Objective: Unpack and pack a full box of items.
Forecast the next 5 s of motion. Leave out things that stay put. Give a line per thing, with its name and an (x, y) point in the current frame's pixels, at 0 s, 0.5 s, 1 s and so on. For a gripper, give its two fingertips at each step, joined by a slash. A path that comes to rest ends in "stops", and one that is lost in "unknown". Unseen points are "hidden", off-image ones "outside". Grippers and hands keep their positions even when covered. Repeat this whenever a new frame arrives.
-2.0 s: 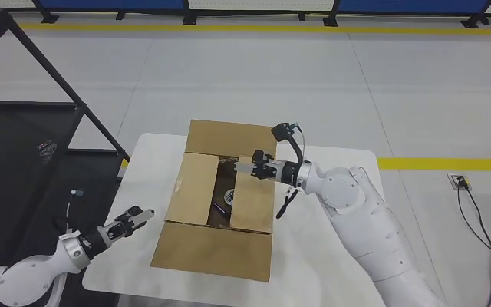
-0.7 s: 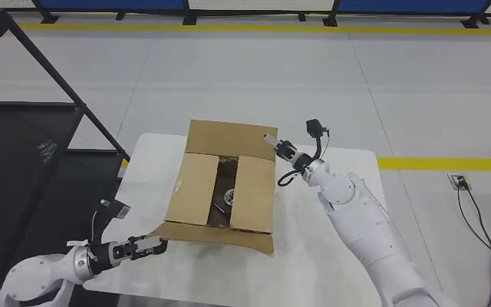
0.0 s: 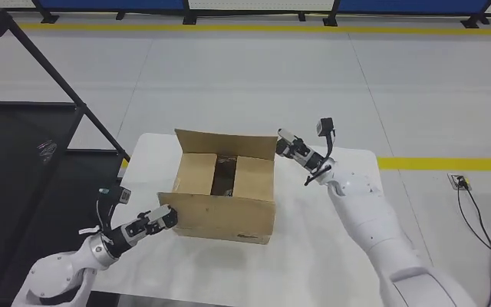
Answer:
robot's left gripper: (175, 212)/(167, 207) (180, 202)/(181, 197) (186, 199)/(192, 196) (189, 192)/(198, 187) (191, 186)/(204, 180) (181, 177)/(190, 170) (158, 170)/(161, 159) (158, 170)/(161, 159) (153, 172)/(155, 158) (143, 185)/(141, 165) (143, 197)/(143, 175)
robot's right gripper: (280, 130)/(277, 143) (280, 134)/(275, 142) (270, 149)/(265, 154) (260, 153)/(261, 165) (251, 163)/(253, 176) (247, 175)/(252, 188) stops

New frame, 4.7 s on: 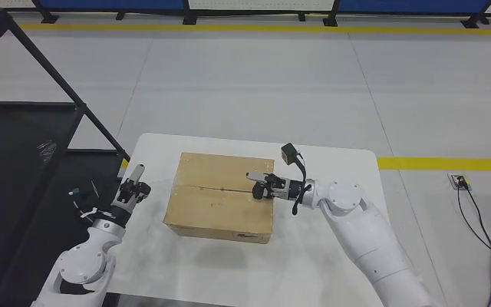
clear tape strip: (163, 187) (161, 185) (158, 184) (156, 182) (152, 179) (147, 175) (144, 172) (148, 170) (158, 170) (170, 172) (181, 173)
robot's left gripper: (143, 185)/(141, 165) (143, 208)/(143, 184) (153, 201)/(145, 171) (157, 187)/(140, 159) (138, 175)/(117, 150) (123, 165)/(103, 143) (117, 156)/(97, 136) (128, 147)/(112, 129) (151, 144)/(146, 130) (175, 149)/(185, 140) (194, 153)/(210, 147)
robot's right gripper: (248, 173)/(255, 190) (248, 173)/(255, 190) (248, 173)/(255, 190) (248, 173)/(255, 190) (248, 173)/(255, 190) (248, 173)/(255, 190) (248, 173)/(255, 190) (250, 172)/(256, 188) (255, 172)/(259, 188) (264, 176)/(265, 190) (269, 177)/(269, 192)

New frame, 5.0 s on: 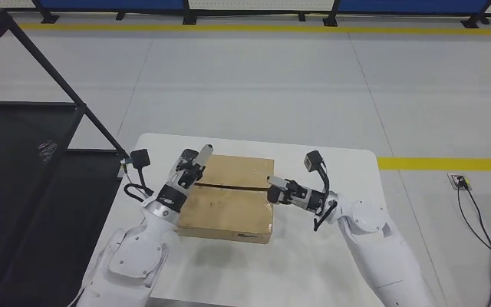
clear tape strip: (181, 173) (188, 172) (195, 175) (202, 178) (208, 181) (213, 182) (216, 183) (216, 184) (215, 192) (214, 197) (214, 197)
robot's left gripper: (194, 153)/(210, 147) (207, 155)/(227, 150) (221, 159)/(243, 157) (232, 163)/(256, 164) (245, 168)/(271, 170) (256, 170)/(284, 173) (263, 170)/(292, 172) (262, 163)/(289, 165) (256, 153)/(278, 156) (139, 129)/(118, 126) (129, 157)/(116, 149)
robot's right gripper: (269, 177)/(269, 192) (274, 178)/(273, 193) (285, 178)/(280, 190) (308, 185)/(296, 195) (319, 193)/(304, 201) (326, 195)/(310, 203) (329, 195)/(313, 204) (325, 191)/(310, 200) (322, 189)/(307, 198) (286, 195)/(285, 203) (258, 211)/(274, 204)

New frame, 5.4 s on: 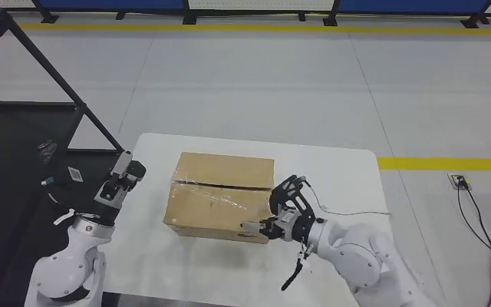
clear tape strip: (214, 197) (214, 197) (214, 197) (214, 197) (214, 197) (214, 194) (212, 190) (209, 187) (207, 185) (202, 182) (200, 181)
robot's left gripper: (137, 164)/(126, 154) (140, 168)/(131, 156) (139, 169)/(129, 157) (134, 171)/(122, 159) (130, 172)/(116, 160) (132, 175)/(118, 163) (136, 180)/(126, 168) (137, 182)/(128, 170) (151, 182)/(147, 169) (164, 185)/(161, 171) (170, 177)/(151, 156)
robot's right gripper: (241, 227)/(272, 200) (236, 233)/(274, 201) (237, 221)/(267, 197) (245, 215)/(263, 202) (254, 204)/(255, 204) (251, 194)/(251, 194) (234, 186)/(235, 186) (235, 183)/(235, 183) (234, 173)/(234, 173) (223, 172)/(224, 172) (221, 170)/(221, 170)

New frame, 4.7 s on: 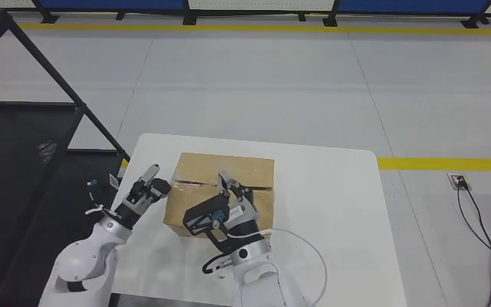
clear tape strip: (201, 182) (199, 180) (197, 178) (196, 177) (202, 171) (199, 166) (195, 165) (193, 165) (193, 166) (197, 165) (202, 166)
robot's left gripper: (165, 183)/(155, 165) (176, 178)/(163, 156) (176, 180)/(164, 157) (175, 180)/(163, 158) (177, 180)/(165, 157) (172, 178)/(159, 156) (168, 181)/(154, 159) (169, 181)/(156, 159) (168, 175)/(154, 152) (178, 176)/(169, 154) (180, 177)/(170, 154)
robot's right gripper: (221, 171)/(221, 171) (221, 169)/(222, 169) (213, 167)/(214, 167) (209, 167)/(210, 167) (230, 166)/(231, 165) (227, 158)/(227, 157) (207, 153)/(207, 153) (202, 154)/(202, 154) (213, 158)/(214, 158) (221, 155)/(221, 155) (231, 157)/(231, 157)

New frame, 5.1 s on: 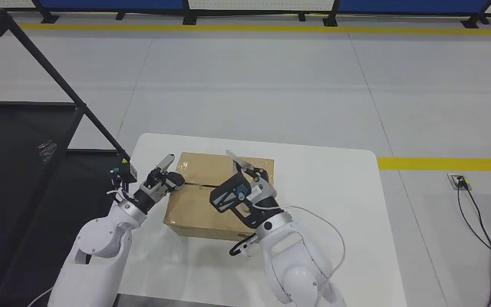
clear tape strip: (203, 167) (210, 170) (217, 171) (220, 177) (223, 183) (226, 187) stops
robot's left gripper: (180, 177)/(171, 154) (181, 177)/(172, 155) (181, 180)/(173, 157) (182, 179)/(174, 156) (183, 180)/(176, 157) (184, 181)/(177, 158) (184, 181)/(177, 158) (186, 181)/(180, 158) stops
robot's right gripper: (234, 159)/(234, 159) (246, 164)/(247, 163) (254, 164)/(254, 164) (256, 169)/(256, 169) (261, 176)/(262, 175) (267, 181)/(267, 181) (266, 178)/(267, 178) (269, 182)/(270, 181) (269, 184)/(275, 182) (272, 185)/(277, 183) (274, 185)/(281, 182)

